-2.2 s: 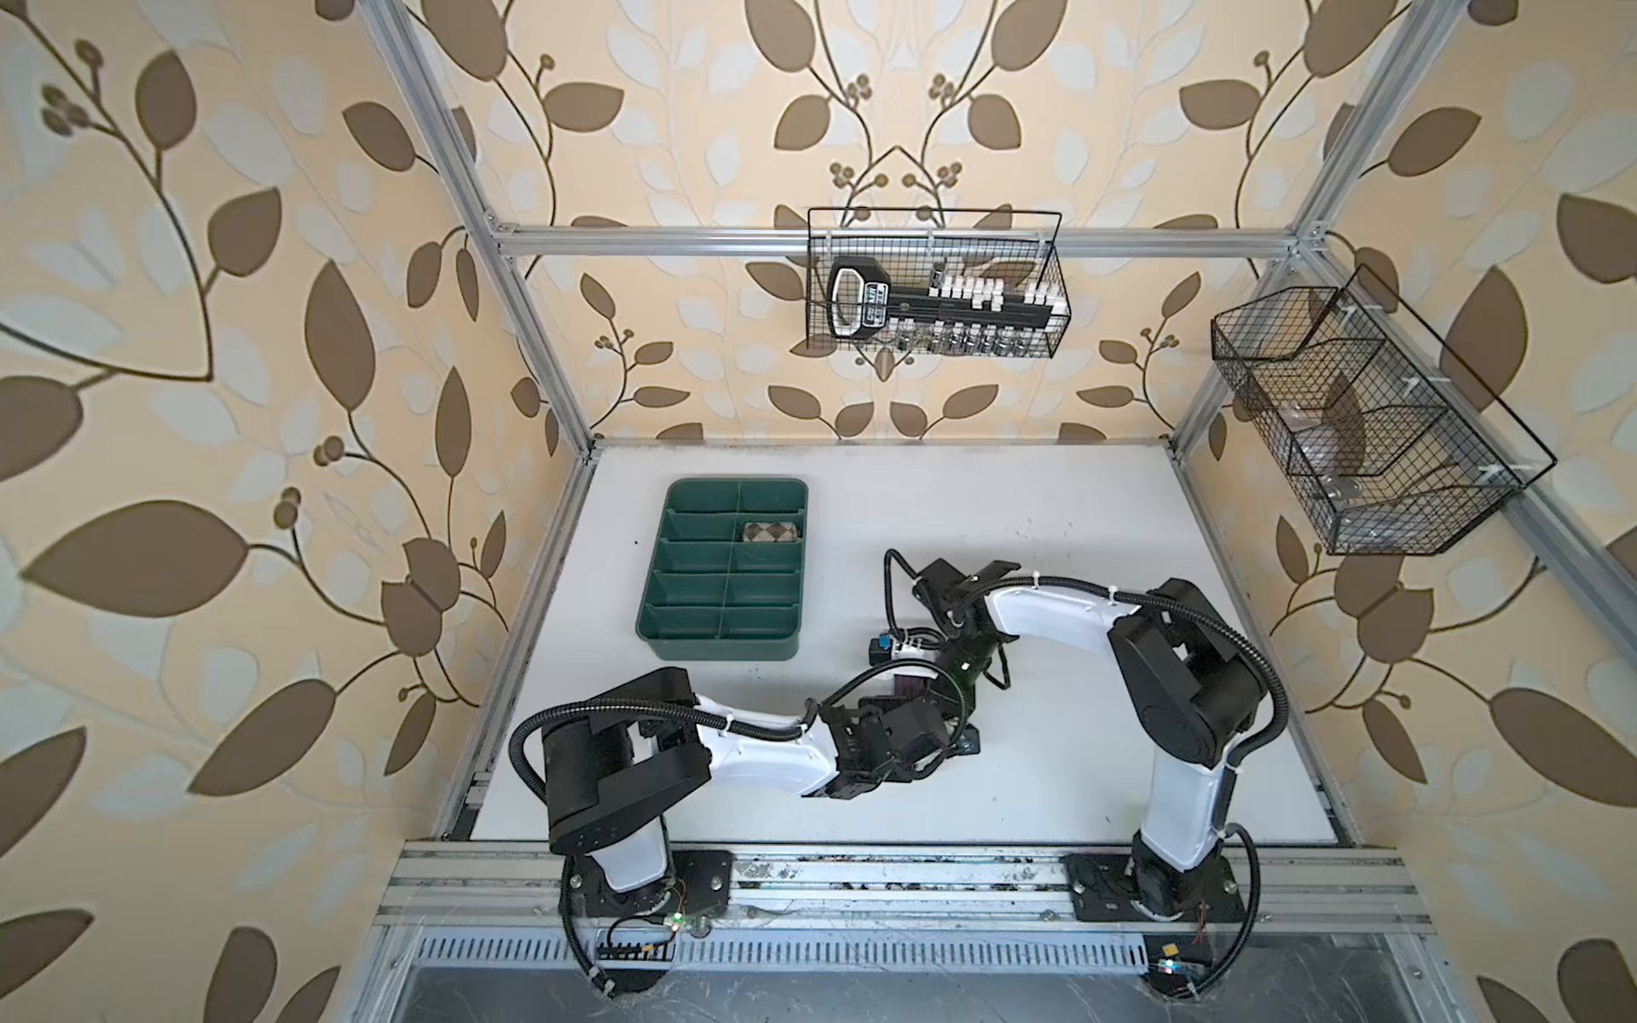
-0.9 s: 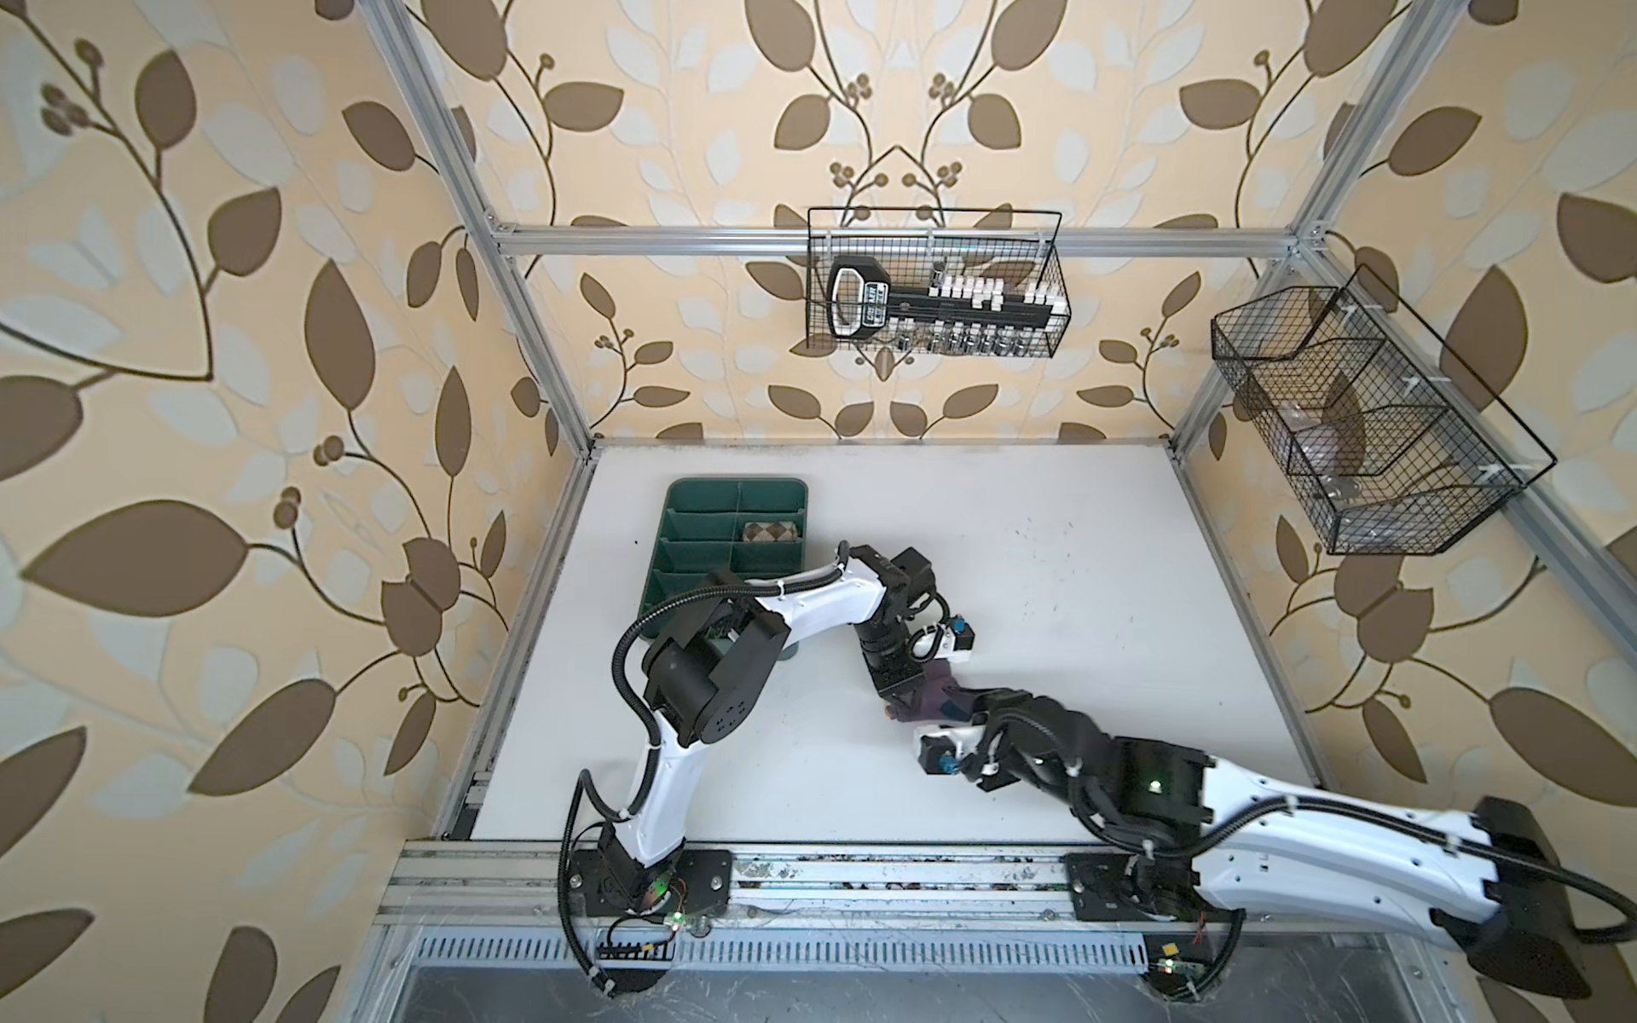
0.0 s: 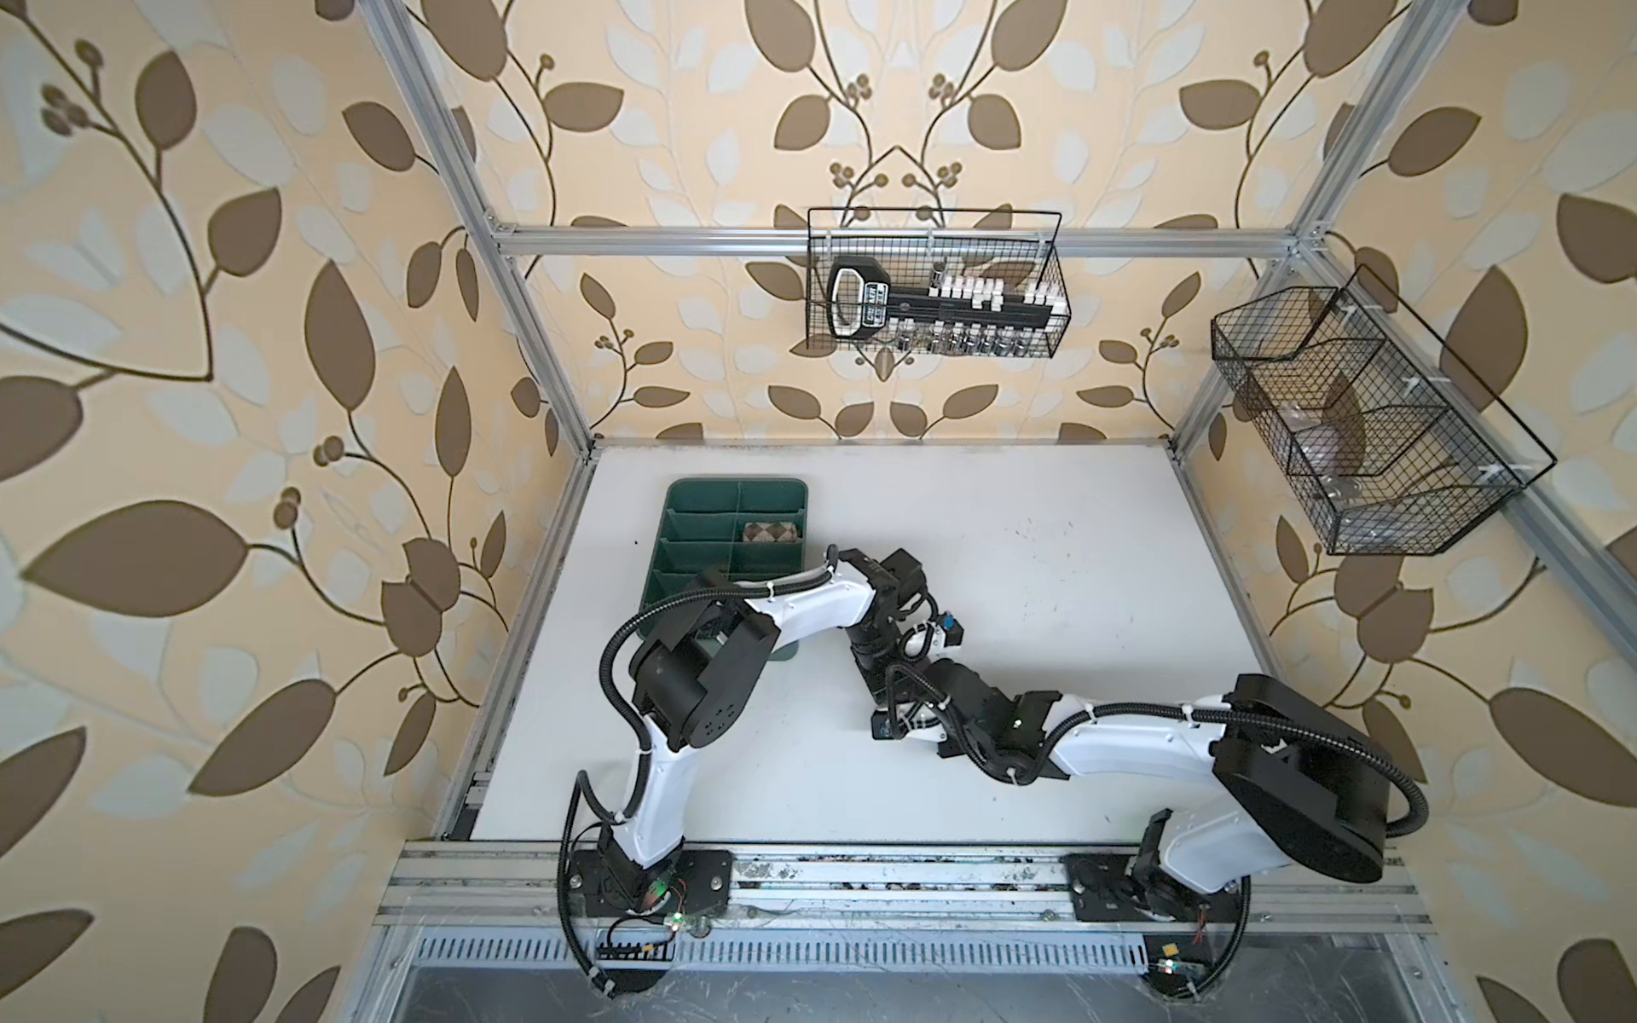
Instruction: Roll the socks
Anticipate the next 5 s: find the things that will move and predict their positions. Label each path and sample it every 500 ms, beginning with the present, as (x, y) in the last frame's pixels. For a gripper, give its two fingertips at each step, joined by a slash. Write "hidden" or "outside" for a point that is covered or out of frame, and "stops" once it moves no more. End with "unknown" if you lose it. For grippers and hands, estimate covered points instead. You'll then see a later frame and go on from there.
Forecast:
purple sock: (916, 696) (911, 706) (914, 705) (916, 701) (926, 700) (930, 692) (933, 697) (928, 704) (925, 709) (924, 717) (926, 730)
robot's left gripper: (900, 697)/(908, 713) (816, 582)/(860, 637) (850, 671)/(865, 741) (896, 709)/(894, 763) (906, 712)/(906, 718) (915, 710)/(915, 718) (920, 705)/(922, 710) (922, 718)/(924, 722) (909, 707)/(916, 716) (851, 608)/(883, 668) (829, 639)/(847, 704)
robot's right gripper: (930, 701)/(930, 697) (936, 731)/(936, 725) (929, 726)/(930, 721) (923, 730)/(923, 726) (930, 725)/(930, 720) (998, 610)/(1015, 592) (1003, 663)/(1022, 626) (945, 741)/(939, 703) (928, 707)/(927, 701) (940, 740)/(940, 731) (934, 749)/(934, 742)

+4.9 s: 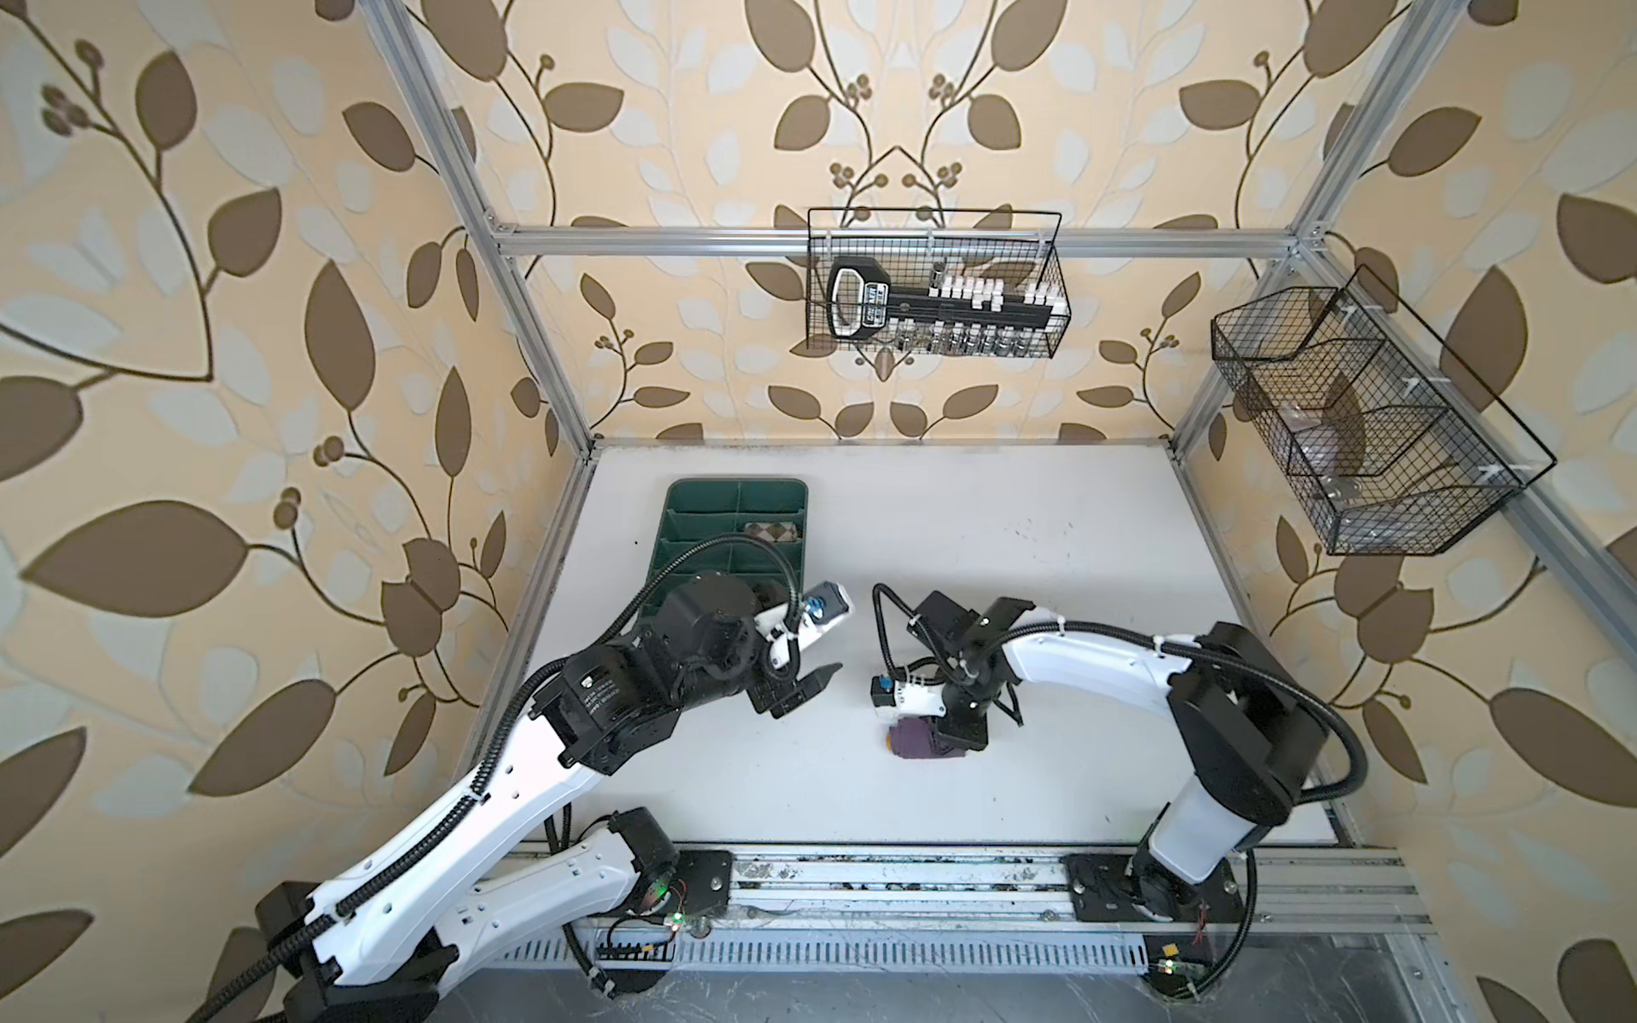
purple sock: (926, 731) (929, 724) (936, 721) (941, 721) (937, 711) (928, 703) (923, 703) (910, 703) (900, 704) (893, 695) (869, 630)
robot's left gripper: (810, 607)/(839, 669) (891, 710)/(884, 769) (909, 714)/(911, 743) (919, 721)/(920, 731) (917, 714)/(919, 723) (915, 720)/(918, 725) (914, 721)/(918, 726) (900, 719)/(904, 724) (892, 711)/(905, 727) (878, 644)/(910, 689) (706, 553)/(781, 599)
robot's right gripper: (936, 751)/(936, 743) (933, 745)/(933, 739) (933, 743)/(933, 737) (959, 714)/(973, 654) (1060, 579)/(1137, 547) (975, 765)/(974, 687) (946, 733)/(930, 673) (926, 716)/(917, 683) (917, 705)/(916, 700) (921, 712)/(919, 705) (936, 693)/(936, 685)

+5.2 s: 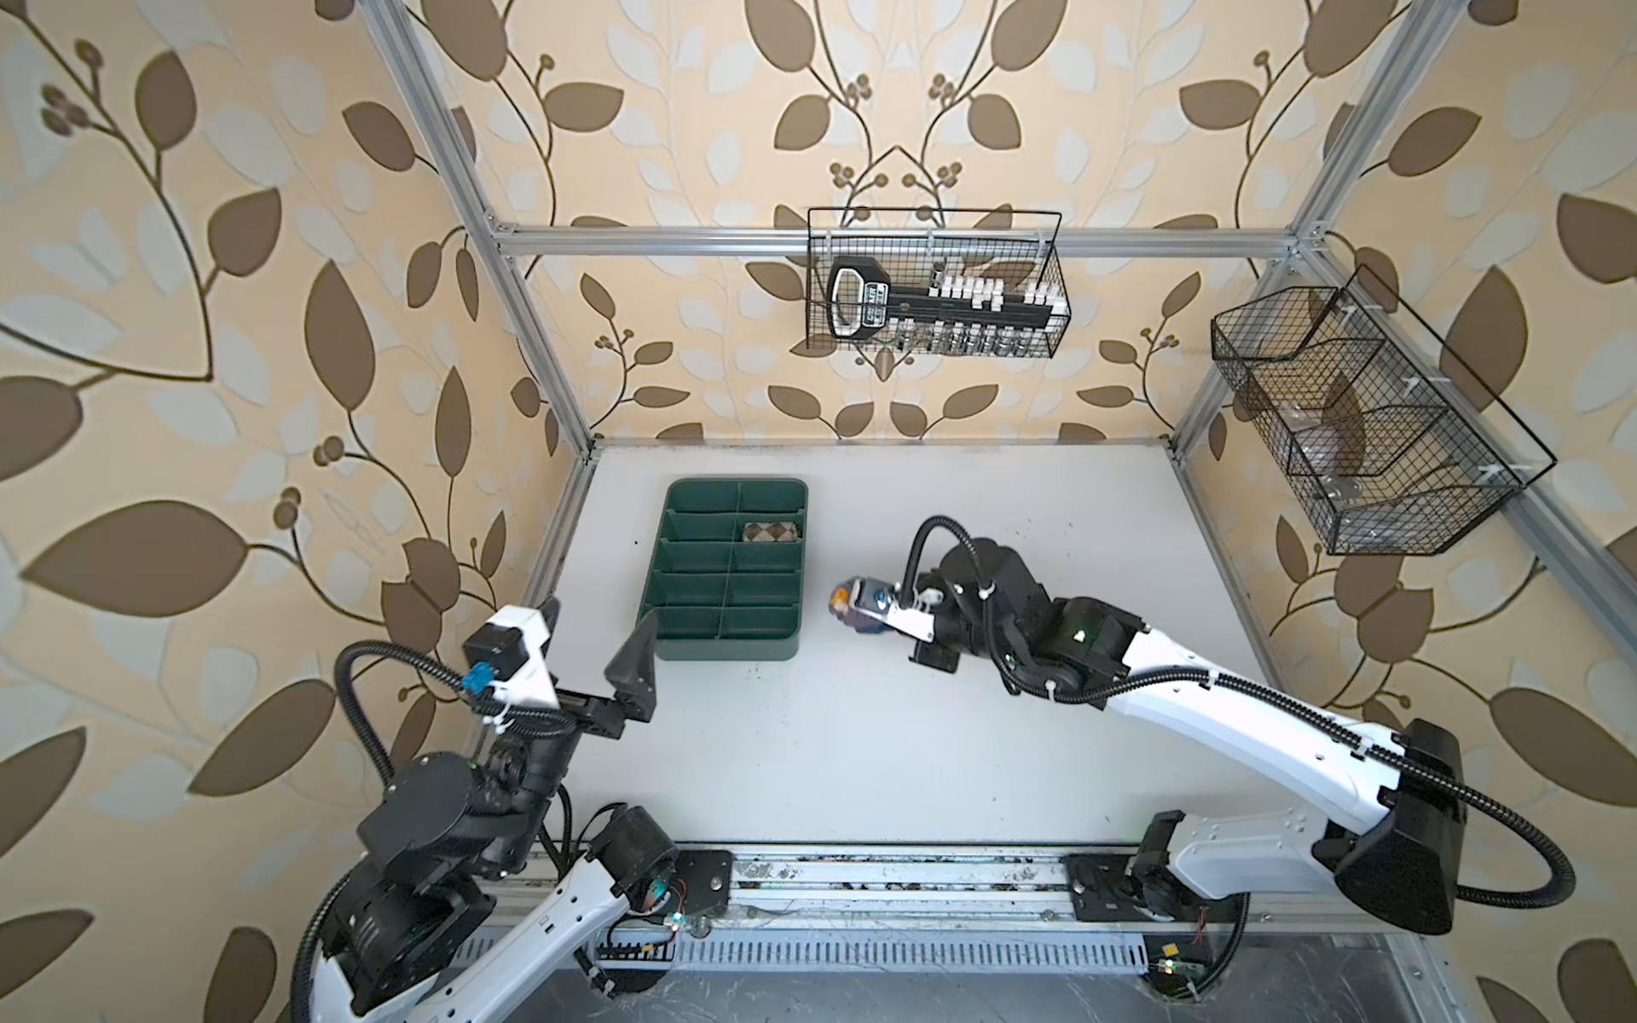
purple sock: (859, 604) (706, 574) (657, 575) (722, 579) (800, 560) (796, 561) (796, 585) (817, 613) (834, 621) stops
green divided tray: (726, 565) (726, 565) (726, 565) (762, 562) (824, 557) (837, 555) (841, 559) (856, 579) (872, 585) stops
brown patterned sock roll: (770, 532) hidden hidden (800, 525) (851, 515) (863, 517) (866, 520) (879, 536) (895, 541) stops
robot's left gripper: (564, 600)/(655, 615) (528, 646)/(622, 640) (537, 644)/(630, 641) (537, 644)/(630, 641) (556, 638)/(648, 642) (561, 638)/(652, 644) (561, 638)/(652, 644) (564, 637)/(655, 644) (578, 633)/(666, 644) (588, 627)/(675, 641) (588, 617)/(676, 630)
robot's right gripper: (882, 613)/(884, 605) (689, 541)/(691, 533) (682, 596)/(684, 590) (736, 591)/(738, 585) (832, 582)/(835, 576) (805, 554)/(808, 547) (813, 583)/(815, 576) (836, 618)/(835, 611) (857, 625)/(856, 618) (849, 621)/(846, 584) (857, 599)/(859, 555)

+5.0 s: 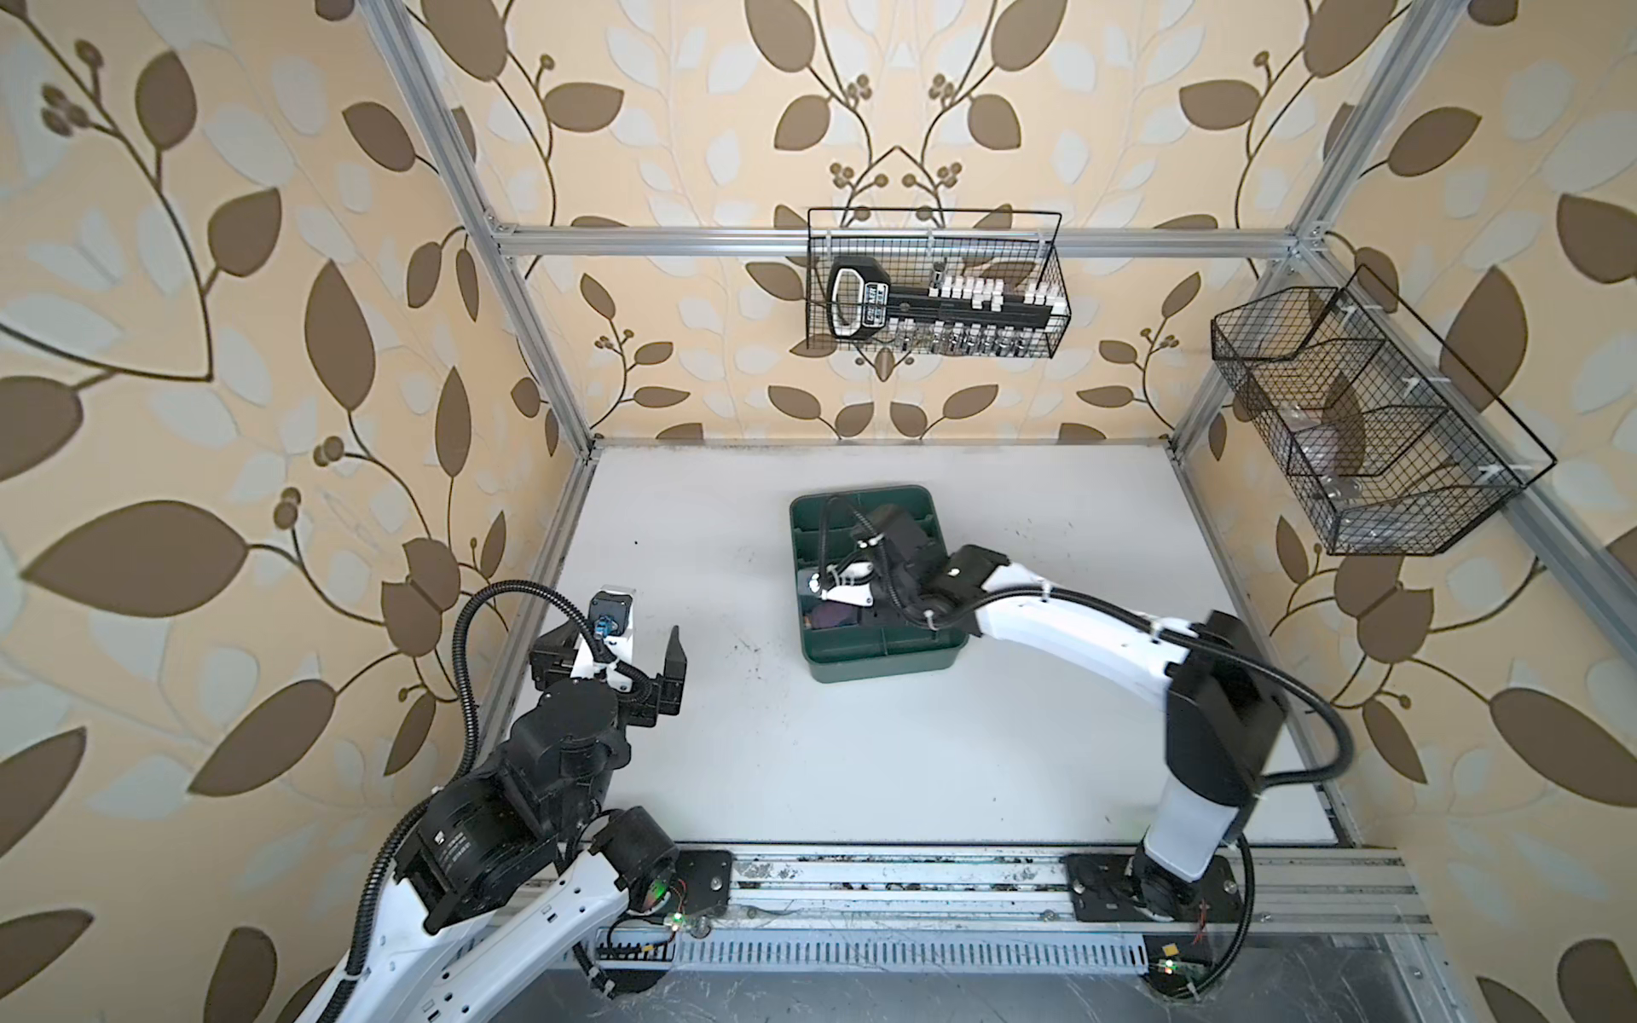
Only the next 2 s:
robot's left gripper: (588, 617)/(676, 630) (644, 570)/(719, 565) (583, 627)/(645, 598) (640, 605)/(699, 593) (652, 608)/(711, 601)
robot's right gripper: (857, 599)/(859, 555) (1025, 524)/(1077, 508) (1136, 623)/(1194, 642) (1072, 602)/(1139, 606) (1064, 597)/(1130, 598)

